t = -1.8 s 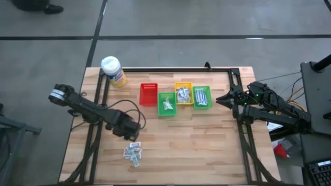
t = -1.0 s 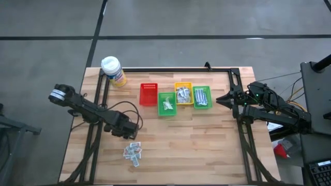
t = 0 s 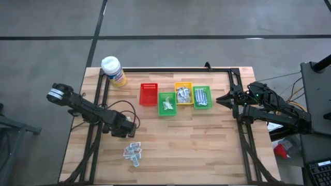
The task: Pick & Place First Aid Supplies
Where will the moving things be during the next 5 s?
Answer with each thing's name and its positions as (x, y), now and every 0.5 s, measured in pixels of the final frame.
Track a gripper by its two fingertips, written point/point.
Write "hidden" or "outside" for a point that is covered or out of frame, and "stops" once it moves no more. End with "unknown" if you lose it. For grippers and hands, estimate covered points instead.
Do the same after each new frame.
robot's left gripper: (122, 138)/(124, 138) (122, 137)/(122, 137) (123, 136)/(123, 136) (134, 129)/(134, 129) (151, 114)/(151, 114) (165, 100)/(165, 100) (171, 95)/(171, 95) (168, 93)/(168, 93) (166, 97)/(166, 97) (166, 104)/(166, 104) (165, 103)/(165, 103)

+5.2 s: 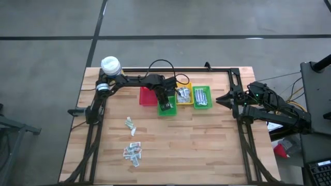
robot's left gripper: (165, 102)/(166, 103) (160, 98)/(162, 102) (151, 105)/(153, 109) (149, 117)/(152, 121) (140, 127)/(143, 131) (135, 131)/(139, 133) (129, 132)/(134, 134) (130, 133)/(135, 135) stops

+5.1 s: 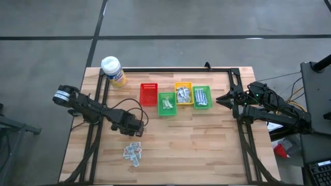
white sachet 2: hidden hidden hidden (155, 118) (165, 105) (171, 99) hidden hidden hidden (170, 103) (170, 103)
robot's left gripper: (132, 134)/(134, 135) (133, 135)/(133, 135) (142, 135)/(142, 135) (154, 121)/(154, 121) (163, 104)/(163, 104) (167, 100)/(167, 100) (167, 104)/(167, 104) (166, 103)/(167, 104) (166, 104)/(169, 105) (149, 107)/(153, 108) (137, 112)/(142, 114)

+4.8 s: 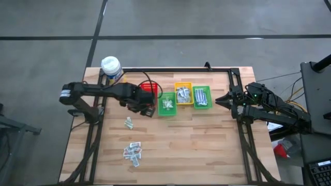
robot's left gripper: (140, 109)/(145, 111) (133, 115)/(138, 117) (126, 118)/(131, 120) (123, 120)/(127, 122) (123, 123)/(128, 125) (126, 124)/(130, 125) (127, 124)/(129, 125) (128, 125)/(128, 125) (127, 125)/(127, 125) (122, 120)/(122, 120) (133, 105)/(133, 105)

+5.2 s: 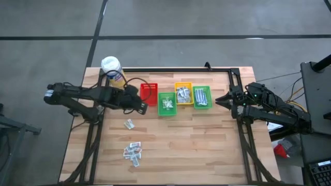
robot's left gripper: (140, 101)/(140, 101) (158, 92)/(158, 92) (165, 91)/(165, 91) (166, 97)/(166, 97) (165, 99)/(165, 99) (164, 98)/(167, 100) (163, 97)/(167, 100) (144, 101)/(148, 104) (137, 107)/(141, 111) (133, 111)/(137, 115) (128, 116)/(132, 119)

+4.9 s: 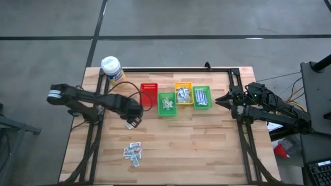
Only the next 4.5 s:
white sachet 4: (131, 123) (131, 123) (131, 123) hidden hidden (141, 115) (149, 108) (162, 99) (171, 98) (171, 103)
robot's left gripper: (129, 115)/(133, 118) (127, 118)/(130, 121) (128, 117)/(132, 121) (129, 119)/(131, 121) (131, 119)/(131, 119) (135, 114)/(135, 114) (148, 106)/(148, 106) (162, 95)/(162, 95) (172, 94)/(172, 94) (168, 98)/(168, 98)

